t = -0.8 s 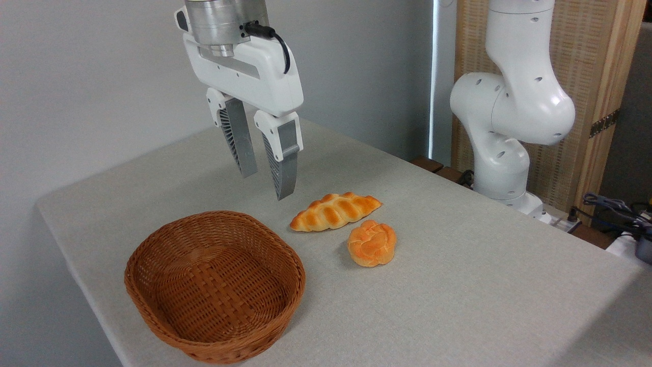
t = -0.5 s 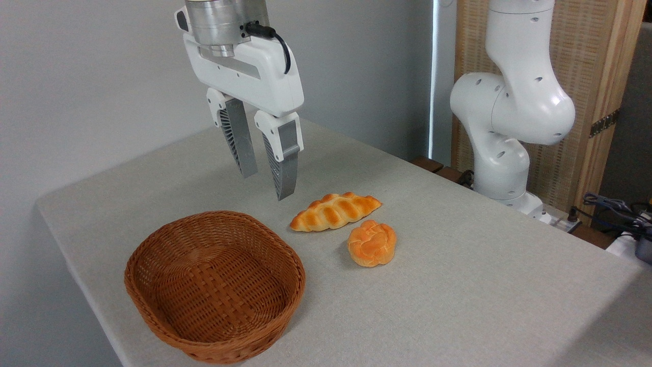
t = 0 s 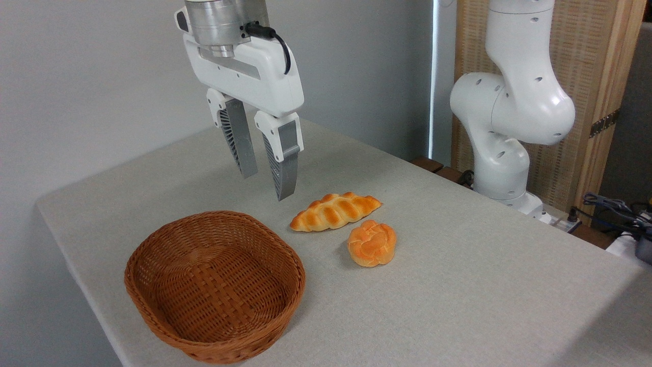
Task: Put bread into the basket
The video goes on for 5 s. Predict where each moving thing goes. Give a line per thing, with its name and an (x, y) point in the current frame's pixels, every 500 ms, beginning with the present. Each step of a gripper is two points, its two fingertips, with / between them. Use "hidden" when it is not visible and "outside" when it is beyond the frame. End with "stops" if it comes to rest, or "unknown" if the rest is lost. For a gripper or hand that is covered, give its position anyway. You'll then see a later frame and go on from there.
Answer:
long braided bread: (335, 212) (335, 212) (335, 212) (335, 212) (335, 212) (335, 212) (335, 212) (335, 212) (335, 212) (335, 212) (328, 200)
robot gripper: (250, 175)/(284, 198) (250, 176)/(285, 199) (264, 176)/(299, 198) (297, 175)/(328, 197) (320, 183)/(345, 205) (326, 192)/(347, 215) (325, 196)/(345, 219) (326, 201)/(344, 222) (327, 203)/(342, 220) (328, 205)/(340, 218) (321, 193)/(333, 204)

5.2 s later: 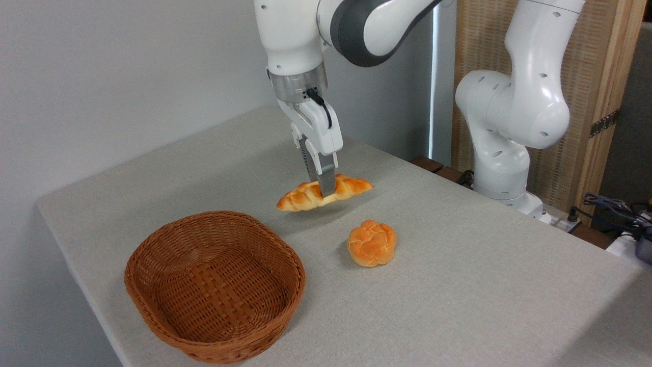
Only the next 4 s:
long braided bread: (324, 193) (262, 209) (212, 229) (207, 263) stops
robot gripper: (317, 185)/(328, 195) (256, 198)/(273, 209) (204, 213)/(225, 225) (188, 233)/(209, 245) (188, 225)/(213, 240) (206, 196)/(239, 217) (227, 169)/(262, 190) (231, 166)/(266, 187) (234, 164)/(269, 185)

